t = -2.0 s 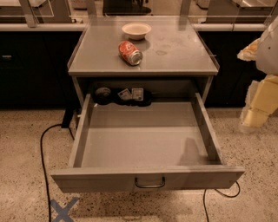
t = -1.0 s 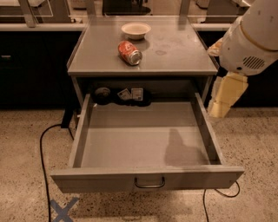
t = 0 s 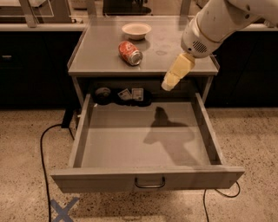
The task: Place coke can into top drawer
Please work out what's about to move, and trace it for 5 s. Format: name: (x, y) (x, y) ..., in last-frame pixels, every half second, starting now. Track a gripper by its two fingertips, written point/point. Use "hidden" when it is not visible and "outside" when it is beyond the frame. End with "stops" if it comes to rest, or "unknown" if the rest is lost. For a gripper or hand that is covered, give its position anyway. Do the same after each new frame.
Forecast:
robot gripper with yellow fingers: (166, 88)/(184, 37) (162, 86)/(179, 36) (151, 80)/(168, 33) (143, 73)/(159, 32) (137, 67)/(156, 33) (133, 65)/(151, 32) (126, 61)/(142, 29) (120, 57)/(136, 27) (118, 55)/(135, 26) stops

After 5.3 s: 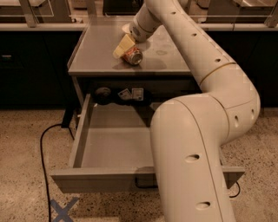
red coke can: (130, 53) (130, 53) (130, 53) (129, 54) (127, 55) (127, 55) (130, 52) (132, 52) (132, 60) (131, 67) (132, 73)
robot gripper with yellow fingers: (116, 56)/(133, 29) (114, 60)/(131, 32) (112, 64)/(129, 36) (114, 63)/(128, 41) (116, 61)/(127, 46) (117, 60)/(127, 49) (121, 58)/(130, 46) (124, 58)/(132, 47) (123, 66)/(132, 54) (123, 73)/(131, 61) (124, 79)/(132, 67)

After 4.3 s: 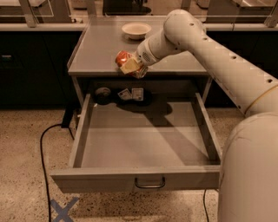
red coke can: (131, 65) (132, 71) (133, 77) (136, 85) (138, 94) (140, 99) (139, 105) (140, 114) (142, 120) (143, 123) (145, 128)
robot gripper with yellow fingers: (123, 71)/(131, 59) (124, 77)/(132, 65) (124, 83)/(132, 72) (126, 92)/(135, 80) (128, 100)/(137, 88) (130, 105)/(139, 94) (129, 111)/(138, 99) (130, 119)/(138, 108) (132, 125)/(141, 113) (134, 128)/(142, 117) (136, 132)/(144, 121)

